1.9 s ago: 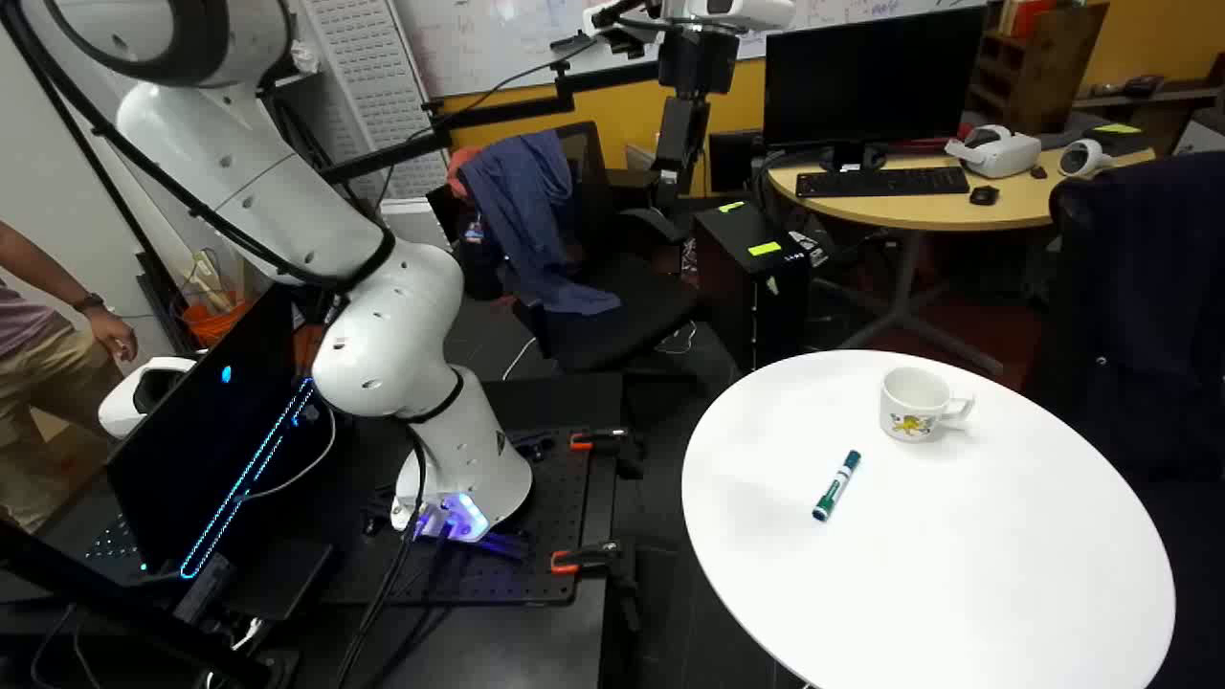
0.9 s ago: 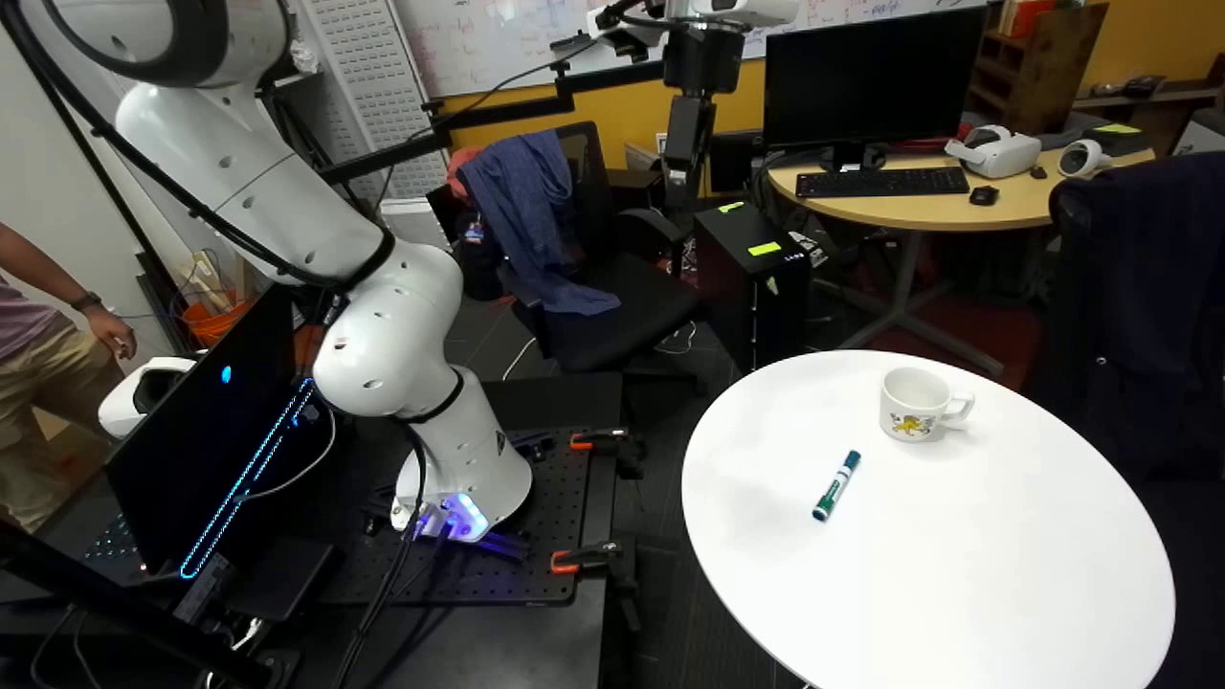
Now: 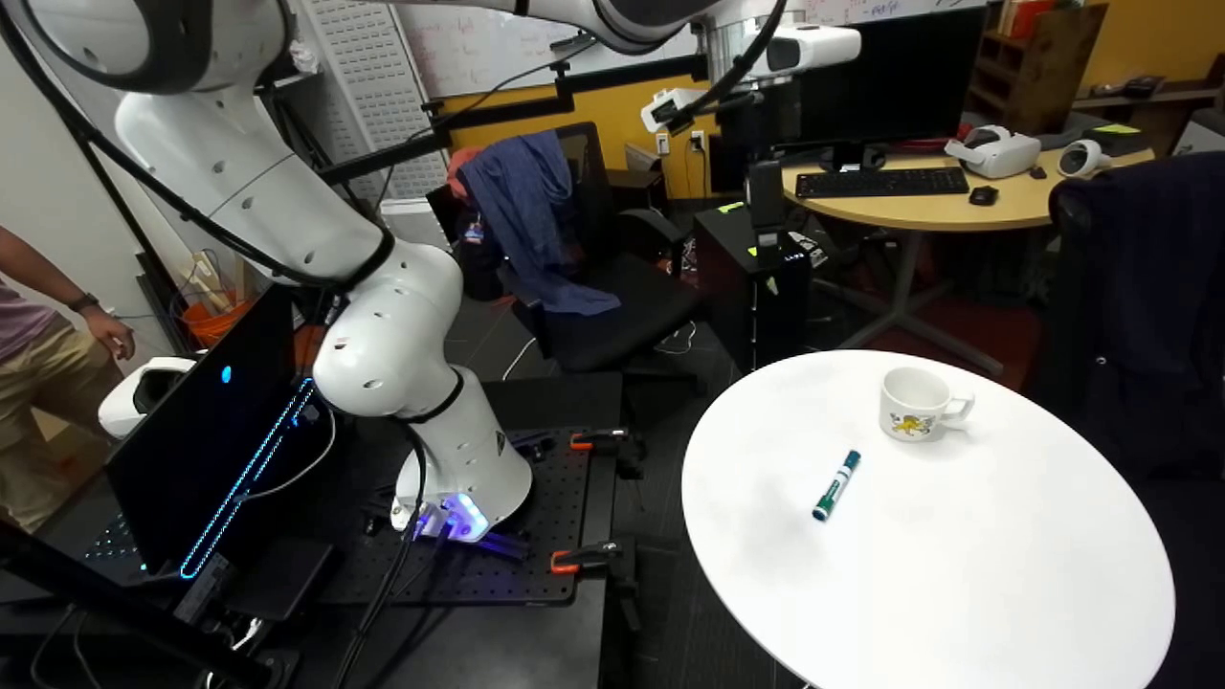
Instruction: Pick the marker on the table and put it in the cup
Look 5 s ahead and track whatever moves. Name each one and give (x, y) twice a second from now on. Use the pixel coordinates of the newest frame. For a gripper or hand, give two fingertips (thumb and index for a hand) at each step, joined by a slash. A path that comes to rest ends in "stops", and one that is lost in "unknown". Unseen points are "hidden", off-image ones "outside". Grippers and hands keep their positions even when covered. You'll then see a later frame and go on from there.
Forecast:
gripper: (772, 264)/(767, 242) (795, 309)/(772, 279) (810, 362)/(775, 325) (811, 405)/(776, 363) (808, 441)/(771, 399) (811, 478)/(776, 432) (813, 484)/(777, 437) (834, 501)/(792, 452) (840, 514)/(790, 467) (853, 512)/(798, 472) (863, 522)/(807, 485)

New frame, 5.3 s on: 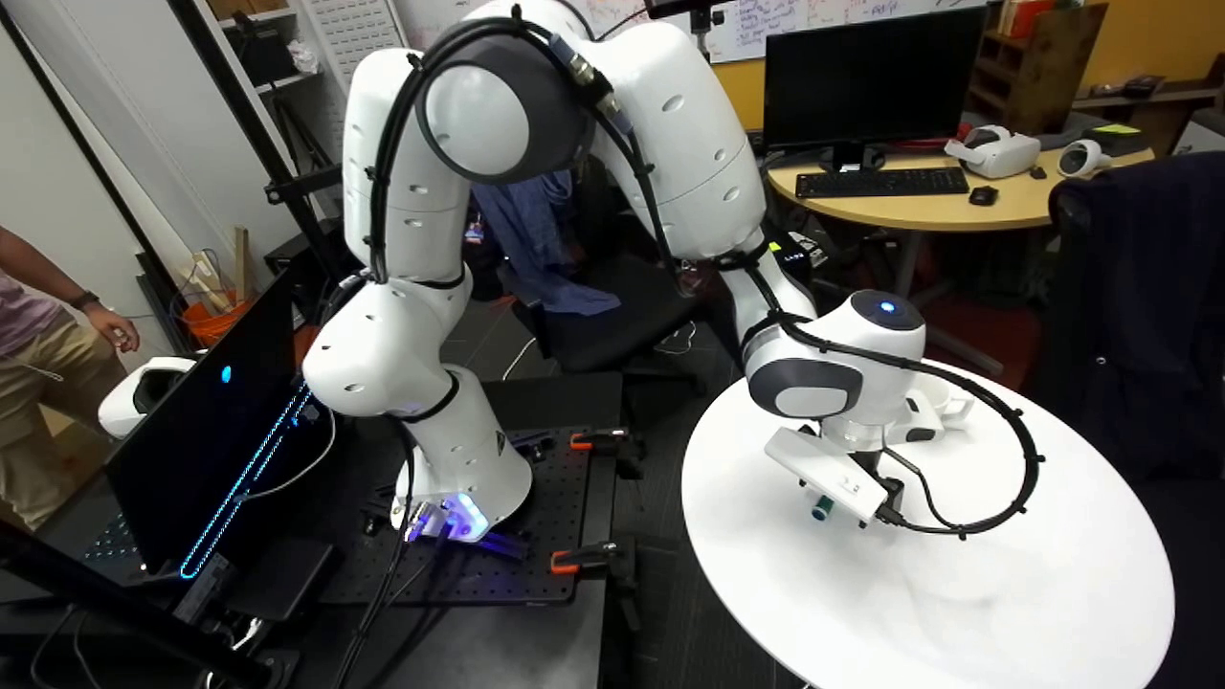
green marker: (836, 486) (838, 487) (852, 492) (859, 489) (890, 478) (923, 460) (949, 438) (956, 415) (941, 395) (911, 375) (877, 379)
human hand, with VR controller on the left: outside outside outside outside outside outside outside outside outside (1, 190)/(15, 204) (8, 200)/(39, 215)
gripper: (863, 522)/(808, 485) (859, 520)/(811, 489) (850, 512)/(834, 501) (853, 509)/(841, 501) (882, 497)/(870, 488) (922, 485)/(908, 476) (946, 452)/(931, 447) (964, 432)/(948, 428) (938, 404)/(923, 403) (913, 385)/(897, 384) (879, 386)/(863, 385)

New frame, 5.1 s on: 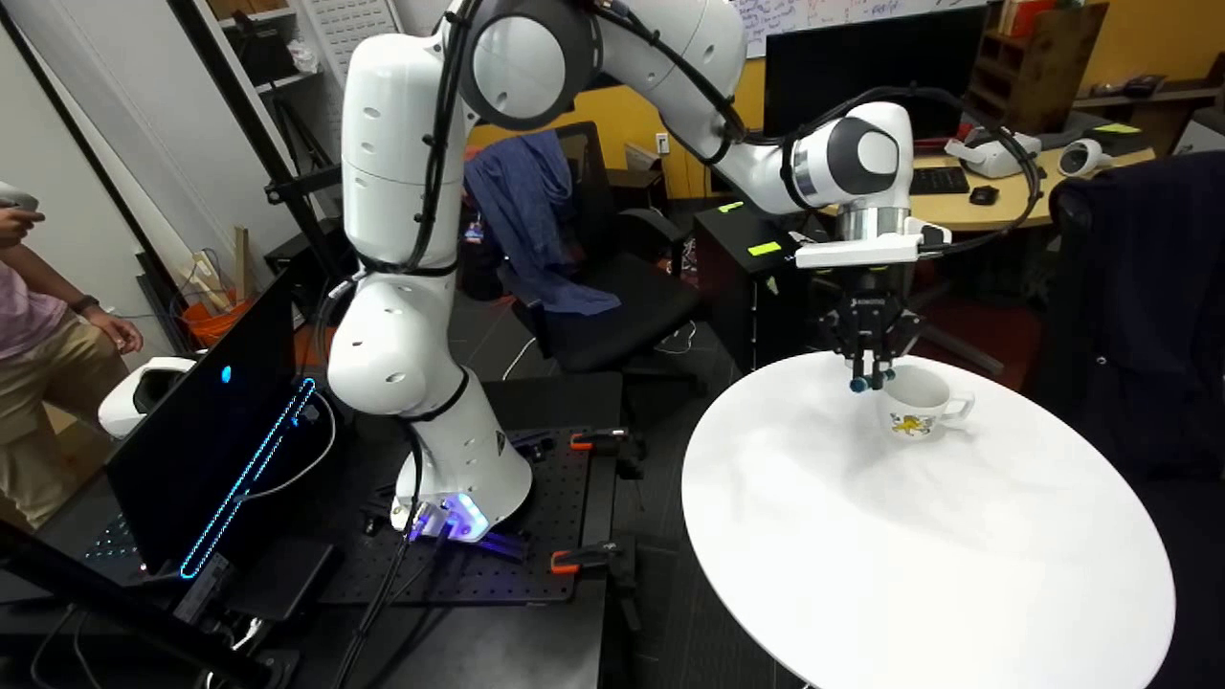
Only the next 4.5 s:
green marker: (873, 379) (856, 392) (865, 381) (901, 376) (915, 392) (921, 398) (921, 400) stops
human hand, with VR controller on the left: (10, 201)/(42, 216) (19, 204)/(58, 218) (23, 197)/(59, 211) (47, 213)/(85, 226) (61, 214)/(96, 224) (73, 211)/(108, 220) (75, 205)/(114, 213) (59, 199)/(100, 209) outside outside
gripper: (875, 389)/(860, 387) (861, 404)/(846, 403) (874, 392)/(859, 391) (915, 384)/(898, 385) (930, 404)/(914, 406) (938, 407)/(921, 408) (949, 400)/(918, 403) (973, 377)/(905, 386) (999, 355)/(924, 366) (1031, 354)/(953, 356)

